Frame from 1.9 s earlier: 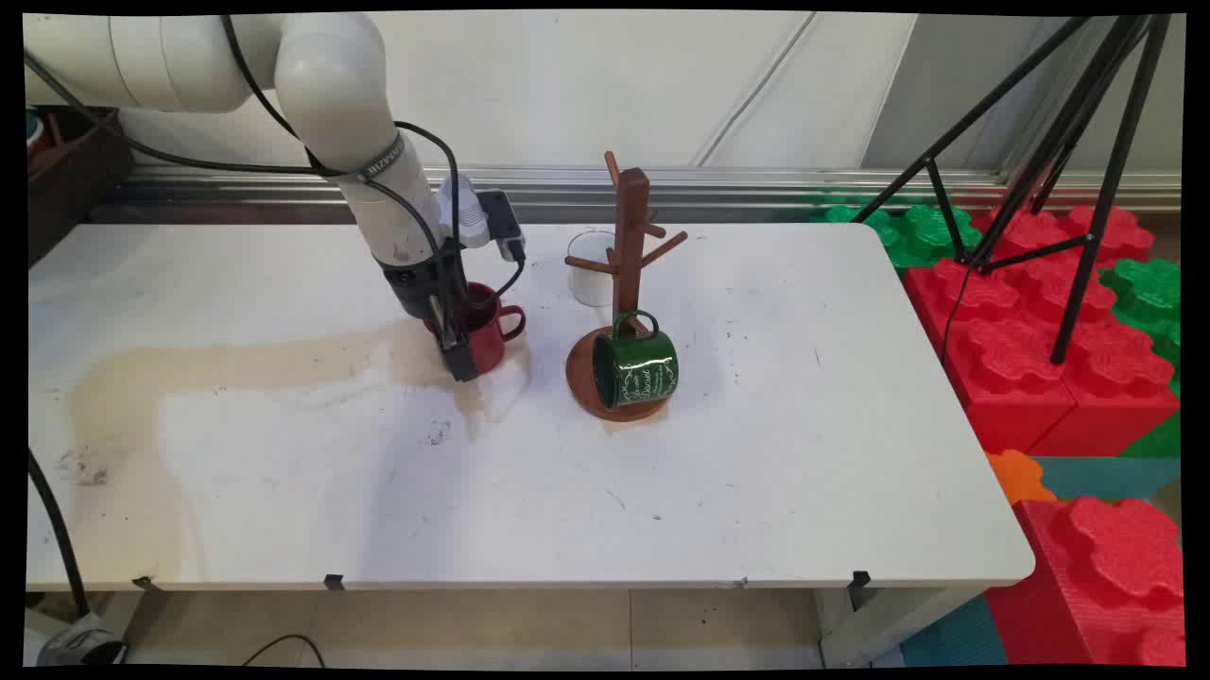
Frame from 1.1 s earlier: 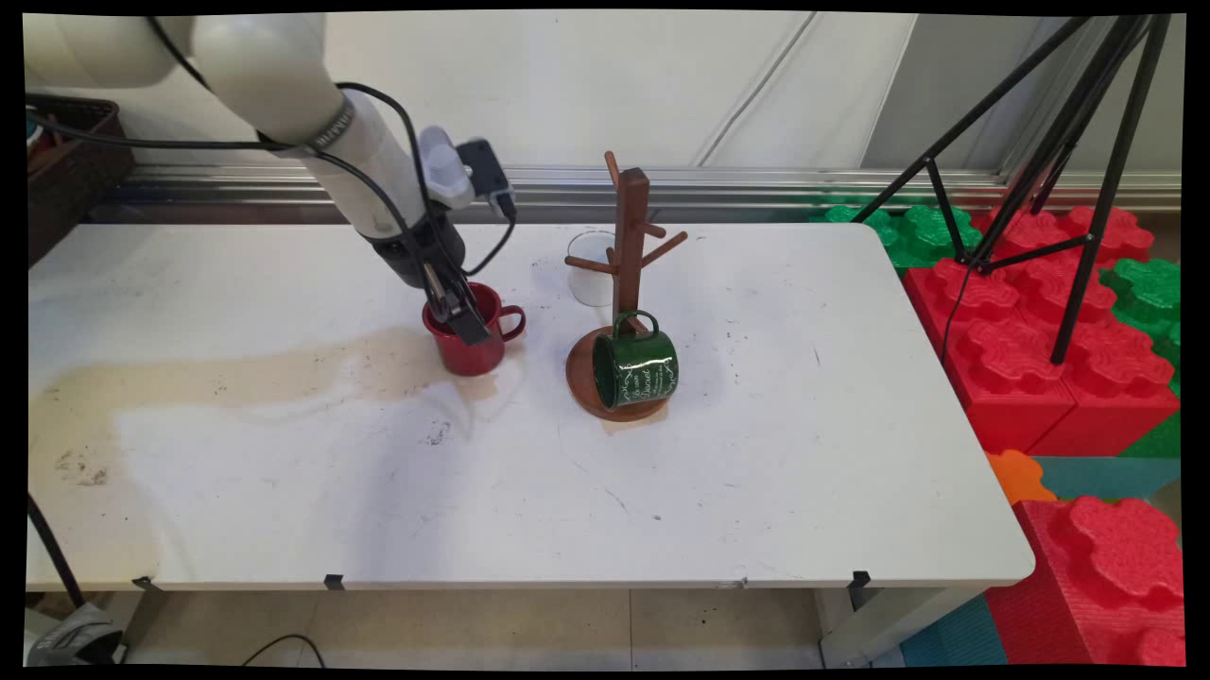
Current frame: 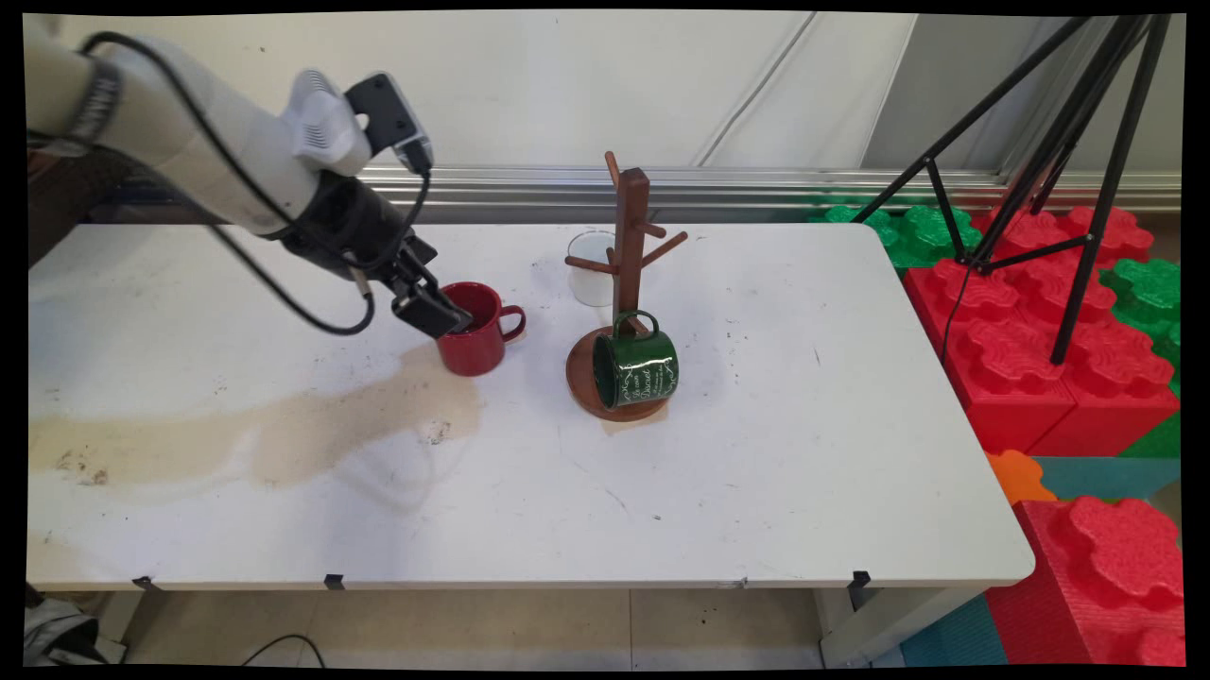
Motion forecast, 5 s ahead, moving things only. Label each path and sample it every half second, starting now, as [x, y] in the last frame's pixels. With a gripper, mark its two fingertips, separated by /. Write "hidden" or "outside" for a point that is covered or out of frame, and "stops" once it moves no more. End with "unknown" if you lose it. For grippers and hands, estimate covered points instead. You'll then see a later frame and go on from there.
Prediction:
black robot gripper: [467, 319]/[459, 268] [453, 336]/[446, 282] [439, 369]/[414, 295] [460, 381]/[429, 304] [506, 380]/[477, 309] [551, 380]/[524, 315] [588, 385]/[565, 329] [615, 389]/[596, 338] [628, 387]/[609, 340] [642, 387]/[622, 341] [653, 387]/[632, 343]

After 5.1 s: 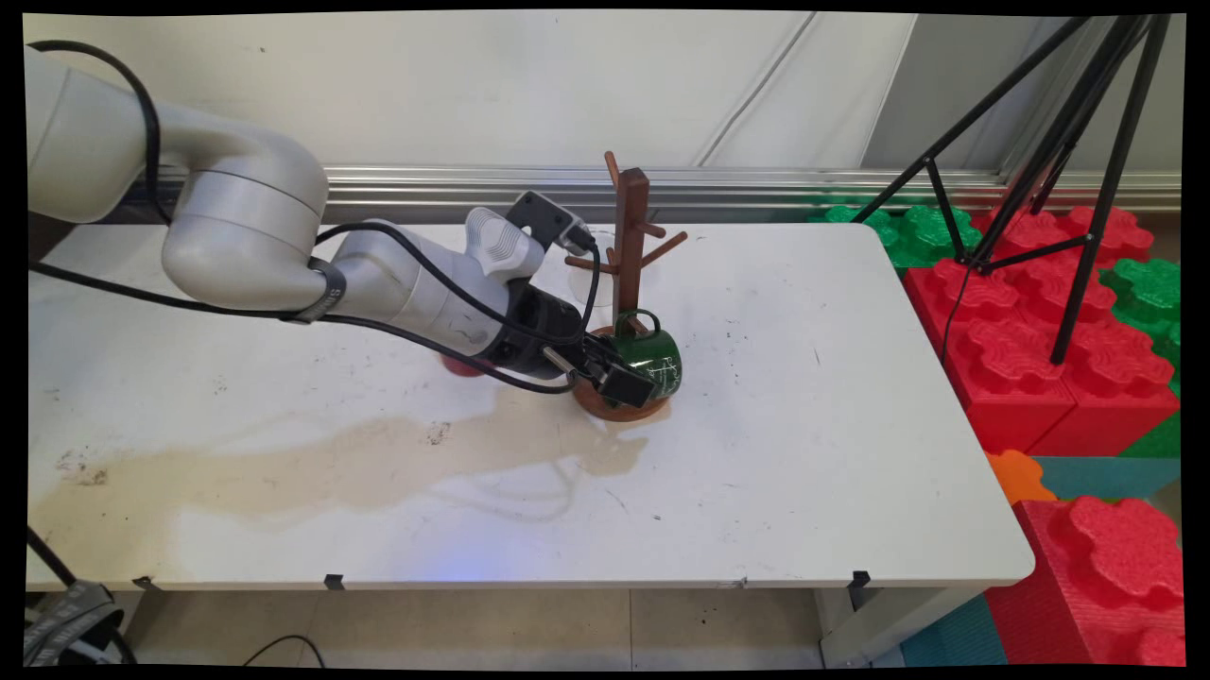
black robot gripper: [654, 387]/[633, 344] [660, 385]/[637, 344] [662, 383]/[639, 346] [663, 385]/[639, 348] [669, 386]/[643, 350] [676, 387]/[649, 356] [665, 384]/[650, 367] [655, 383]/[647, 373] [651, 386]/[642, 377] [653, 390]/[644, 380] [662, 397]/[653, 387]

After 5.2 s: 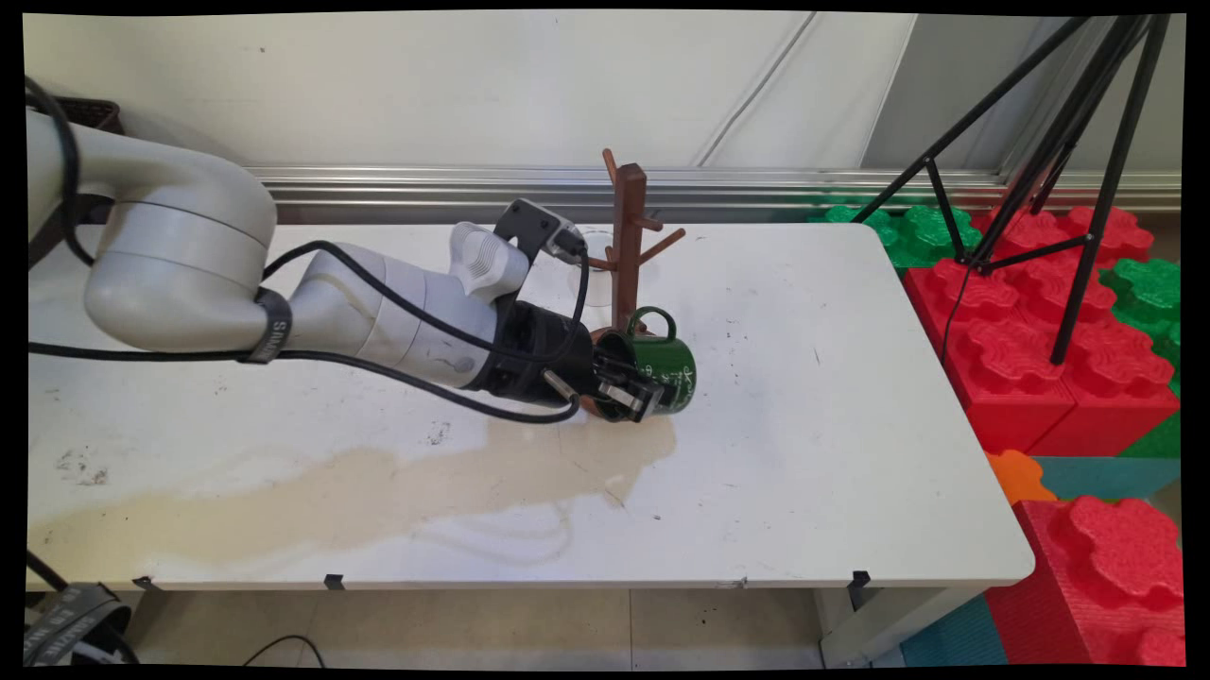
green mug: [647, 374] [632, 385] [599, 389] [564, 394] [530, 397] [496, 397] [472, 397] [461, 401] [457, 406] [457, 411] [462, 418]
black robot gripper: [667, 400]/[658, 391] [646, 415]/[638, 405] [609, 422]/[603, 412] [571, 429]/[566, 418] [534, 434]/[531, 423] [503, 432]/[500, 421] [481, 431]/[479, 420] [473, 434]/[471, 423] [469, 438]/[467, 427] [470, 443]/[468, 432] [474, 451]/[472, 439]

